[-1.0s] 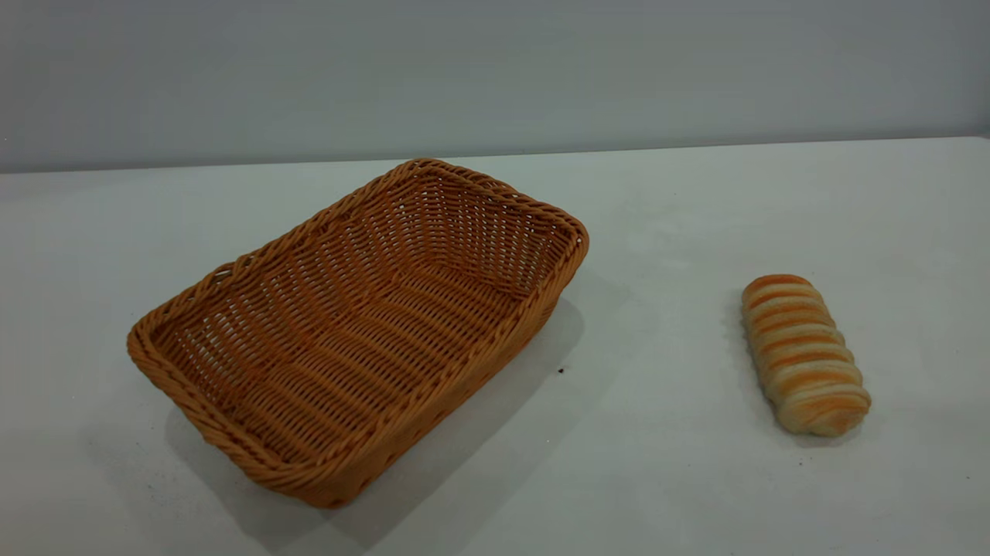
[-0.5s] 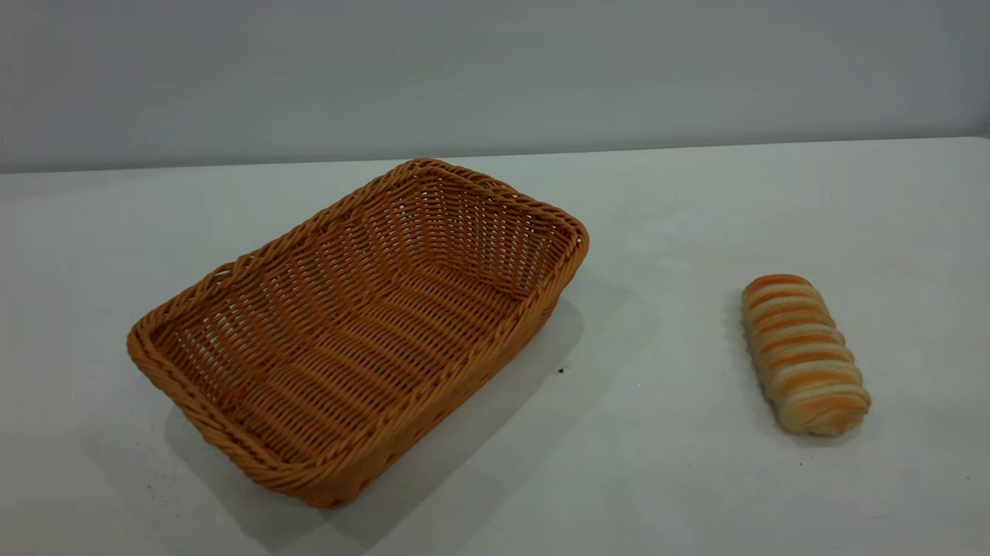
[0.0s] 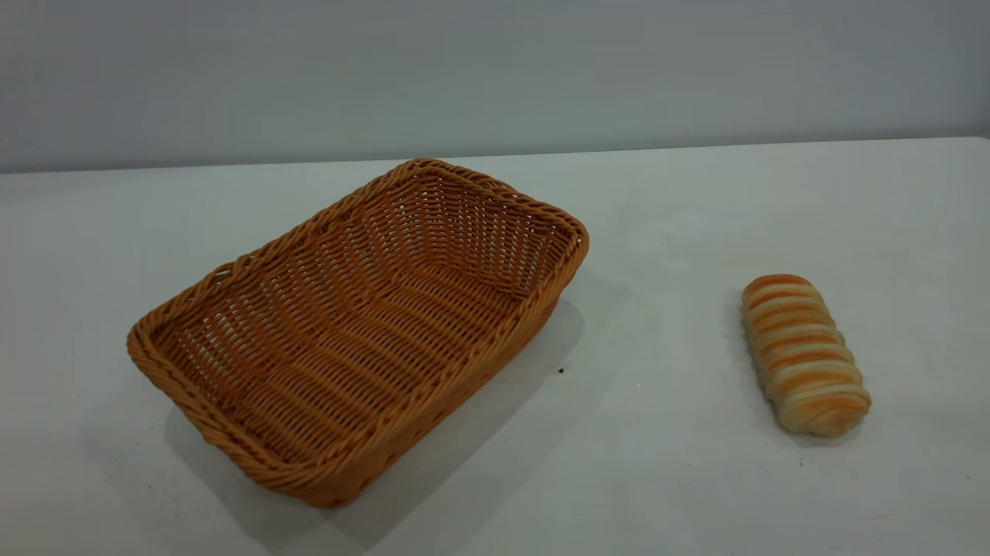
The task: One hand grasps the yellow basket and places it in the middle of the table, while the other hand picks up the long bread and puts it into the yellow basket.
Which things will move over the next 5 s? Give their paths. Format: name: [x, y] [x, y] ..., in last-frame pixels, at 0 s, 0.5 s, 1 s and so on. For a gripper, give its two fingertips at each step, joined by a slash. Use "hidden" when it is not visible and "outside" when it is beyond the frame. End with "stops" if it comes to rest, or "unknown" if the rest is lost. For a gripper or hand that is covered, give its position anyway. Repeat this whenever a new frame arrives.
woven wicker basket: [362, 330] [362, 330] [362, 330] [362, 330] [362, 330] [390, 323] [424, 314] [457, 305] [467, 305] [471, 308] [476, 311]
long striped bread: [804, 355] [804, 355] [804, 355] [804, 355] [804, 355] [804, 355] [804, 355] [804, 355] [784, 315] [759, 266] [735, 216]
robot's left gripper: outside outside outside outside [107, 410]/[189, 361] [197, 442]/[254, 400] [229, 375]/[241, 367] [296, 287]/[306, 284] [316, 321]/[340, 314] [256, 217]/[322, 197] outside
robot's right gripper: outside outside outside [883, 69]/[952, 66] [677, 131]/[739, 125] [677, 147]/[738, 140] [716, 177]/[778, 178] [809, 225]/[871, 232] [800, 311]/[860, 312] [800, 344]/[808, 344] [783, 188]/[788, 188]

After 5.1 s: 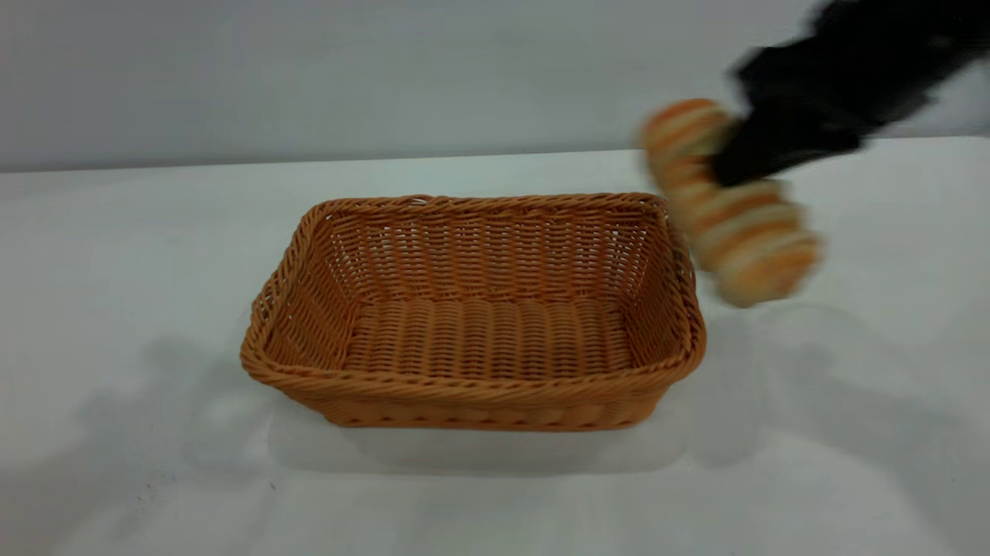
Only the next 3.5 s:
long striped bread: [729, 204] [587, 297] [549, 326] stops
robot's right gripper: [703, 176]/[708, 176] [517, 283]/[550, 275] [680, 120]/[730, 110] outside outside outside outside outside

